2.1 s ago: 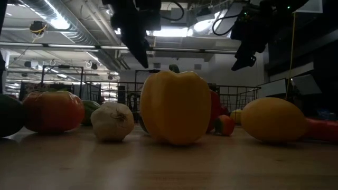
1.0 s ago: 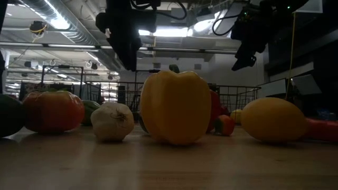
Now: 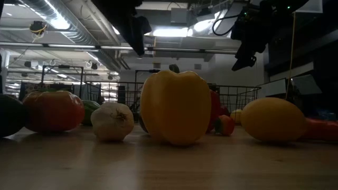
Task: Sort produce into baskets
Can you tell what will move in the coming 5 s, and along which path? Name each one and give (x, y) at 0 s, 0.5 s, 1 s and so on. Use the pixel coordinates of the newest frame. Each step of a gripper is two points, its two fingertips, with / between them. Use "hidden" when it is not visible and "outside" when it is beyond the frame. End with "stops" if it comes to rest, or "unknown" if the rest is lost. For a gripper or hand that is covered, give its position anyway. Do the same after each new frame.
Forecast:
white garlic bulb: (112, 122) (112, 122) (111, 122) (110, 122) (112, 111) (114, 100) (109, 85) (127, 82) (135, 69) hidden hidden
robot's left gripper: (142, 53)/(130, 40) (134, 86)/(116, 77) (124, 116)/(105, 113) (122, 123)/(103, 122) (120, 121)/(106, 120) (125, 103)/(112, 98) (118, 87)/(106, 84) (133, 82)/(125, 84) (139, 68)/(133, 71) (145, 78)/(144, 81) (152, 91)/(155, 92)

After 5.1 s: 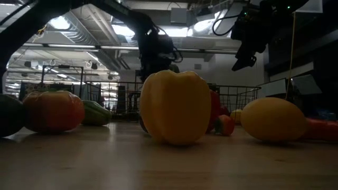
robot's left gripper: (152, 96)/(155, 96) (150, 102)/(154, 102) (150, 102)/(155, 102) (148, 96)/(152, 97) (150, 82)/(153, 79) (164, 74)/(165, 68) (186, 66)/(193, 58) (192, 70)/(203, 53) (190, 81)/(200, 74) (196, 84)/(208, 72) (194, 85)/(209, 71)

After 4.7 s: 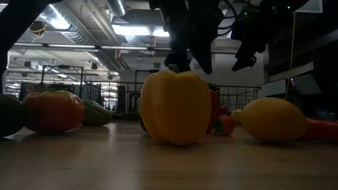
red bell pepper: (202, 110) (202, 110) (202, 110) (202, 110) (202, 110) (202, 110) (202, 110) (202, 110) (202, 110) (191, 85) (180, 59)
robot's left gripper: (193, 85)/(209, 72) (194, 86)/(210, 72) (193, 90)/(207, 80) (192, 95)/(206, 88) (193, 95)/(206, 88) (191, 105)/(205, 100) (191, 105)/(205, 100) (192, 104)/(204, 101) (193, 104)/(205, 100) (191, 88)/(201, 82) (176, 59)/(185, 50)

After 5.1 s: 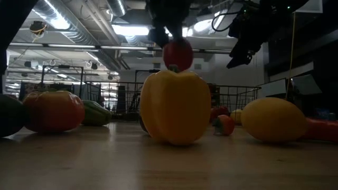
red bell pepper: (178, 54) (154, 59) (142, 80) (136, 98) (134, 103) (134, 107) (131, 109) (129, 110) stops
robot's left gripper: (171, 54)/(180, 45) (147, 55)/(157, 50) (132, 80)/(143, 78) (133, 96)/(144, 94) (130, 102)/(141, 101) (131, 103)/(143, 100) (134, 101)/(147, 97) (149, 89)/(161, 81) (162, 73)/(165, 61) (145, 68)/(141, 48) (160, 58)/(155, 38)

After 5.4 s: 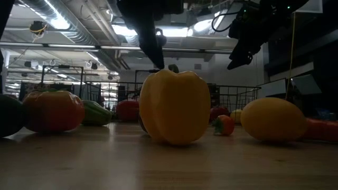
yellow bell pepper: (175, 107) (175, 107) (175, 107) (174, 107) (174, 108) (183, 111) (180, 111) stops
robot's left gripper: (163, 68)/(154, 49) (170, 87)/(156, 78) (167, 91)/(153, 82) (165, 92)/(154, 82) (166, 104)/(153, 93) (170, 105)/(157, 96) (169, 117)/(156, 110) (170, 117)/(162, 110) (170, 117)/(164, 111) (166, 119)/(158, 116) (164, 114)/(159, 110)

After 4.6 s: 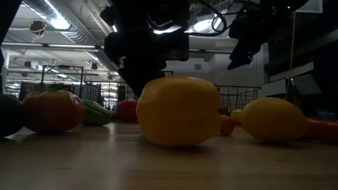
dark avocado: hidden hidden (156, 84) (151, 85) (147, 87) (146, 90) (147, 94) hidden hidden hidden hidden
robot's left gripper: (165, 119)/(158, 116) (165, 110)/(161, 106) (165, 76)/(167, 67) (153, 68)/(160, 64) (148, 92)/(156, 90) (149, 99)/(158, 98) (152, 98)/(160, 98) (149, 98)/(158, 99) (150, 98)/(159, 99) (149, 102)/(157, 100) (149, 103)/(158, 99)
robot's right gripper: (230, 59)/(229, 70) (230, 59)/(229, 70) (230, 58)/(230, 70) (230, 49)/(227, 65) (226, 32)/(217, 49) (228, 29)/(217, 47) stops

